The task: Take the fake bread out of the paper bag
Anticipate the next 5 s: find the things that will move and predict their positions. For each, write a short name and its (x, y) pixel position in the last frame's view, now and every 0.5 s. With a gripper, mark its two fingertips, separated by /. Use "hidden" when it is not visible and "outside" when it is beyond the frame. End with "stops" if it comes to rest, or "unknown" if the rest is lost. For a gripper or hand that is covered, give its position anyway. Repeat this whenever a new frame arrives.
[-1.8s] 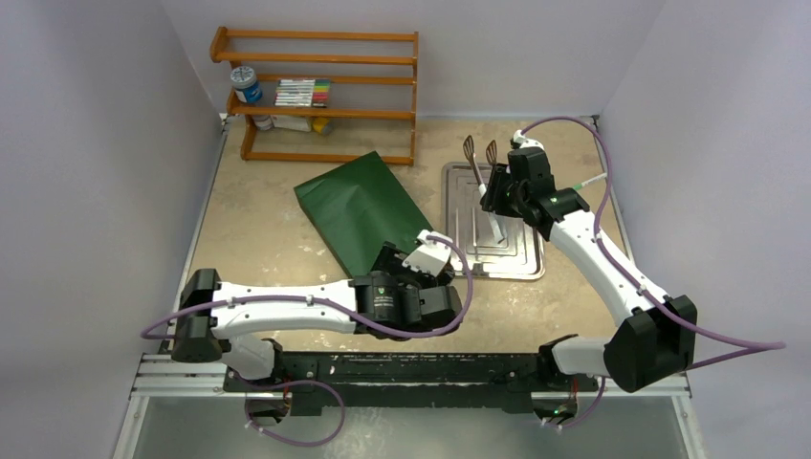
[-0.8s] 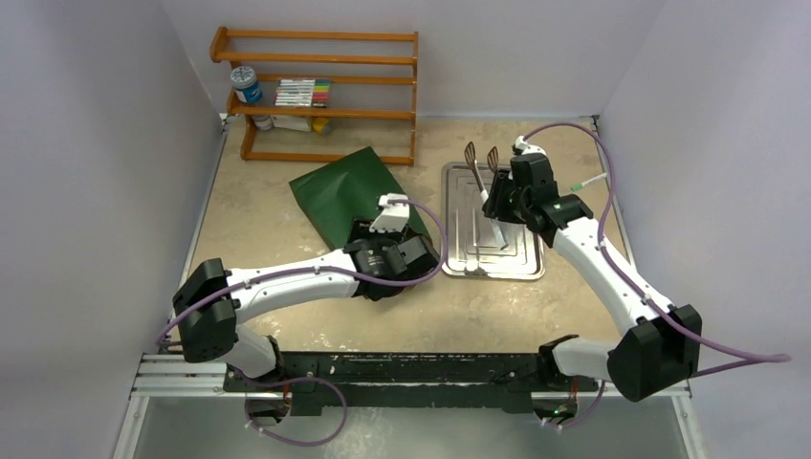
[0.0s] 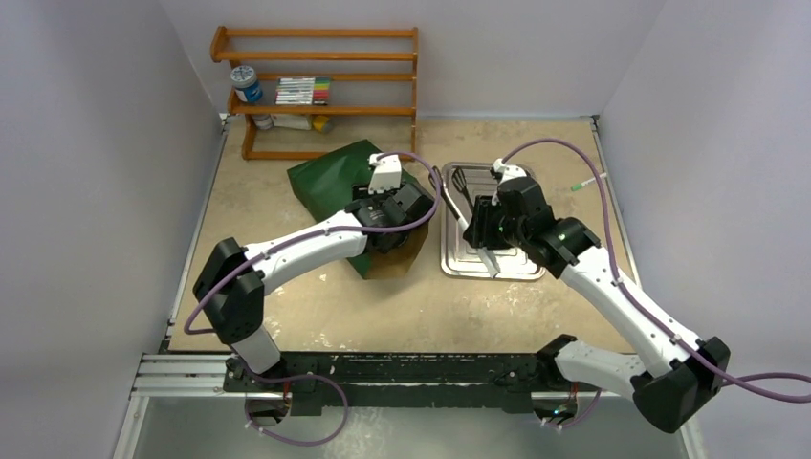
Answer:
metal tongs: (470, 222) (473, 240) (473, 261) (471, 261) (459, 262) (447, 263) (435, 264) (423, 258) (422, 268) (411, 265) (398, 257)
robot's left gripper: (359, 207)/(384, 205) (367, 198)/(392, 194) (374, 187)/(399, 183) (376, 186)/(400, 183) (380, 186)/(404, 185) (370, 189)/(393, 188) (360, 200)/(378, 199) (362, 219)/(379, 218) (393, 226)/(409, 225) stops
robot's right gripper: (468, 233)/(483, 233) (470, 253)/(485, 252) (471, 272)/(486, 271) (471, 275)/(485, 273) (459, 275)/(473, 272) (456, 276)/(470, 274) (440, 271)/(455, 269) (426, 266)/(440, 263) (426, 275)/(440, 273) (417, 273)/(433, 269) (404, 266)/(420, 262)

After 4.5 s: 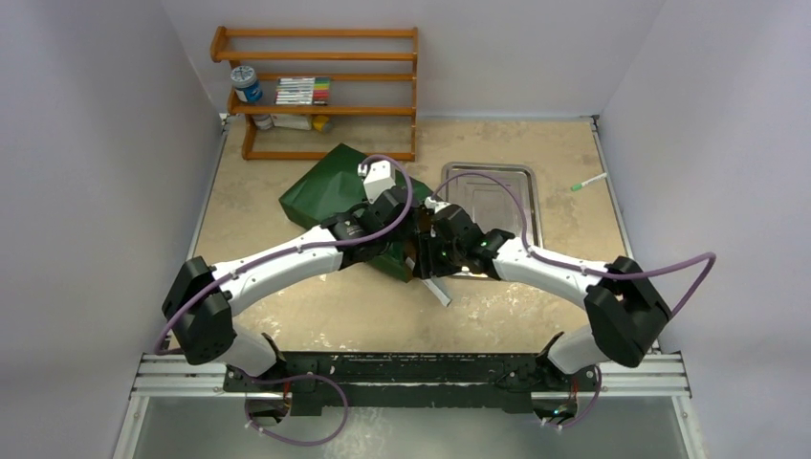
green paper bag: (357, 209) (352, 208) (347, 207) (342, 207) (338, 206) (335, 206) (333, 206) (339, 208) stops
metal tongs: (411, 265) (397, 256) (394, 253) (391, 250) (391, 248) (391, 248) (394, 250) (412, 263) (433, 269) (457, 272) (465, 270)
orange fake bread: hidden hidden hidden hidden hidden hidden hidden hidden (404, 214) (433, 210) (456, 215)
robot's left gripper: (396, 222)/(412, 219) (395, 223)/(410, 220) (381, 226)/(396, 222) (371, 230)/(386, 225) (379, 234)/(393, 230) (372, 236)/(386, 232) (345, 232)/(360, 226) (353, 221)/(376, 212) (359, 219)/(386, 211) (360, 215)/(392, 207) (362, 219)/(399, 217)
robot's right gripper: (416, 272)/(432, 269) (404, 265)/(418, 261) (402, 265)/(415, 261) (398, 260)/(411, 255) (387, 259)/(405, 252) (394, 257)/(395, 256) (401, 254)/(403, 253) (421, 276)/(425, 275) (439, 283)/(443, 282) (463, 286)/(468, 286) (475, 286)/(480, 287)

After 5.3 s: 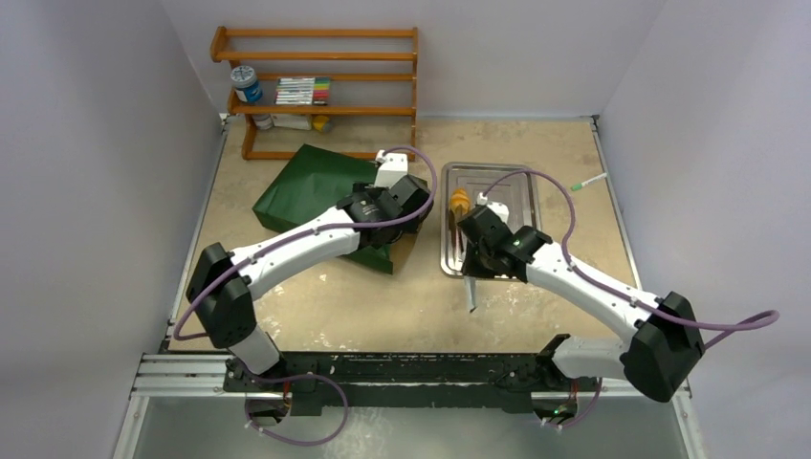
metal tongs: (464, 256) (465, 237) (465, 226) (466, 226) (466, 228) (470, 237) (465, 247) (464, 250) (456, 249) (431, 243) (407, 238)
orange fake bread: (460, 204) (458, 190) (457, 181) stops
robot's left gripper: (366, 215)/(402, 218) (366, 215)/(395, 221) (368, 217)/(379, 220) (362, 216)/(373, 218) (359, 216)/(370, 218) (358, 215)/(370, 217) (352, 219)/(364, 220) (343, 222)/(356, 223) (342, 223)/(355, 224) (347, 212)/(360, 213) (347, 209)/(360, 210)
robot's right gripper: (468, 268)/(473, 269) (469, 235)/(474, 235) (468, 237)/(473, 237) (460, 238)/(472, 239) (461, 237)/(475, 238) (467, 244)/(481, 245) (463, 252)/(476, 253) (465, 267)/(477, 268) (456, 253)/(467, 253) (428, 254)/(437, 251) (407, 238)/(416, 234)

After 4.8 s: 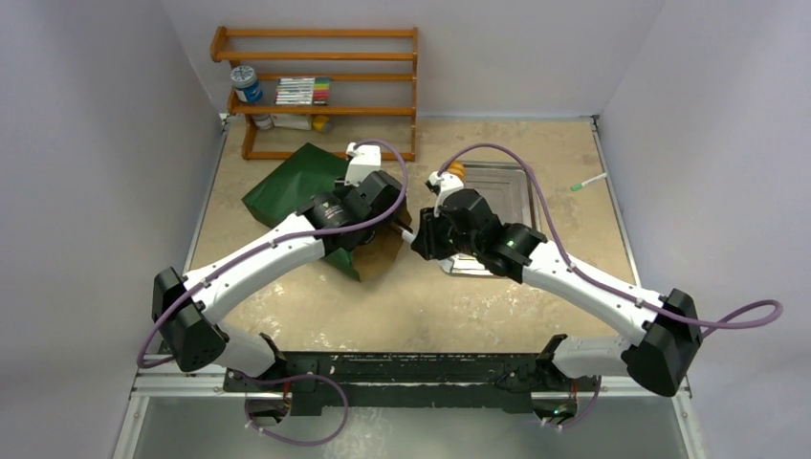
green paper bag: (327, 209) (326, 210) (325, 211) (324, 212) (320, 210) (317, 209) (312, 209) (307, 209) (302, 210) (296, 210) (295, 210)
metal tongs: (413, 238) (395, 237) (378, 235) (361, 225) (352, 218) (349, 216) (344, 214) (338, 212) (334, 212) (326, 211) (337, 220)
robot's left gripper: (349, 208)/(362, 209) (342, 209)/(354, 210) (340, 210)/(352, 210) (342, 211)/(354, 211) (334, 211)/(346, 211) (333, 211)/(345, 211) (334, 213)/(346, 212) (324, 209)/(336, 208) (321, 212)/(333, 211) (314, 211)/(325, 209) (326, 216)/(337, 215)
robot's right gripper: (414, 244)/(423, 241) (396, 234)/(406, 230) (383, 243)/(395, 237) (381, 233)/(393, 226) (374, 227)/(384, 221) (372, 229)/(381, 223) (373, 232)/(380, 226) (361, 227)/(369, 222) (356, 232)/(366, 225) (347, 223)/(357, 218) (362, 231)/(370, 226)

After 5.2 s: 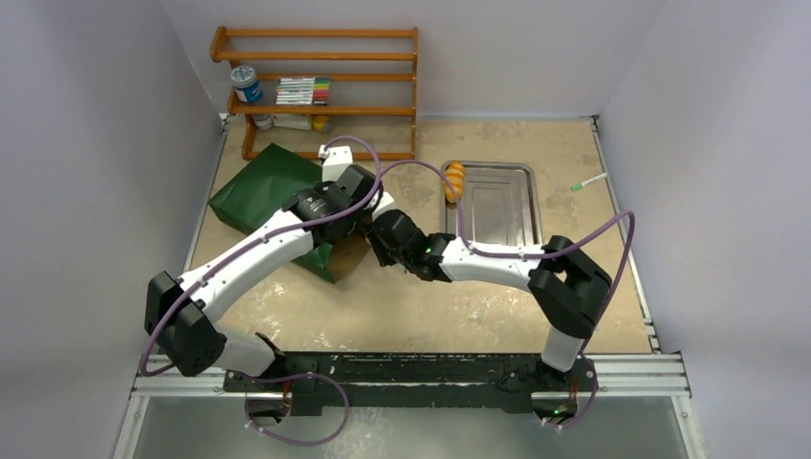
green paper bag: (295, 210) (295, 210) (295, 210) (295, 210) (295, 210) (295, 210) (296, 210) (303, 215) (313, 223) (316, 234) (319, 228)
metal tongs: (351, 228) (359, 237) (339, 231) (327, 226) (323, 224) (315, 219) (306, 216) (320, 222) (329, 234) (335, 248) (337, 244)
robot's left gripper: (336, 215)/(347, 214) (335, 213)/(347, 211) (298, 208)/(325, 198) (240, 211)/(266, 185) (215, 211)/(232, 181) (210, 203)/(226, 174) (218, 204)/(236, 179) (217, 195)/(234, 168) (246, 180)/(268, 156) (260, 194)/(288, 172) (261, 214)/(295, 197)
robot's right gripper: (376, 248)/(384, 243) (373, 252)/(380, 247) (354, 247)/(361, 242) (356, 238)/(363, 233) (352, 235)/(363, 227) (341, 228)/(353, 218) (341, 223)/(342, 222) (359, 231)/(363, 228) (365, 253)/(370, 250) (377, 281)/(381, 279) (374, 258)/(379, 256)

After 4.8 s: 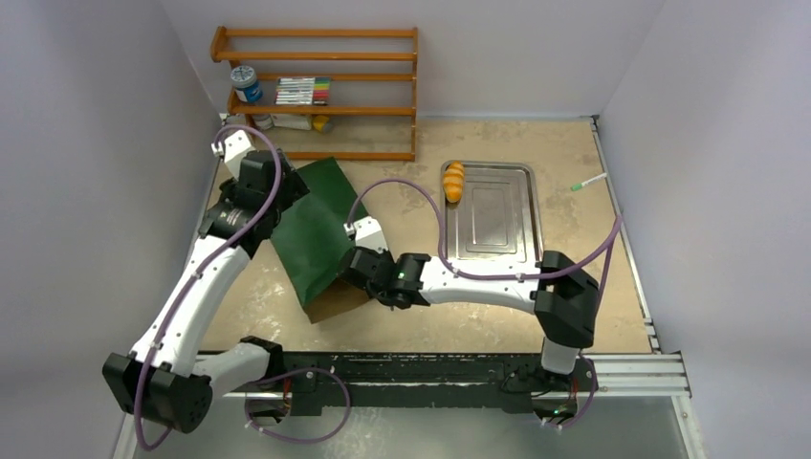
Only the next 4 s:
green paper bag: (318, 240) (320, 215) (321, 220) (325, 224) (330, 221) stops
metal tongs: (338, 256) (336, 229) (352, 240) (365, 243) (371, 234) (376, 235) (383, 235) (389, 236) (393, 240)
robot's left gripper: (264, 201)/(295, 182) (265, 235)/(300, 220) (290, 244)/(324, 234) (322, 228)/(357, 232) (348, 235)/(383, 247) (347, 232)/(383, 241) (367, 261)/(397, 277) (344, 254)/(373, 264) (340, 245)/(358, 249)
robot's right gripper: (375, 275)/(380, 273) (358, 239)/(363, 237) (372, 257)/(377, 255) (386, 258)/(391, 257) (389, 248)/(394, 247) (391, 252)/(396, 250) (397, 247)/(401, 246) (400, 252)/(405, 251) (405, 257)/(410, 256)

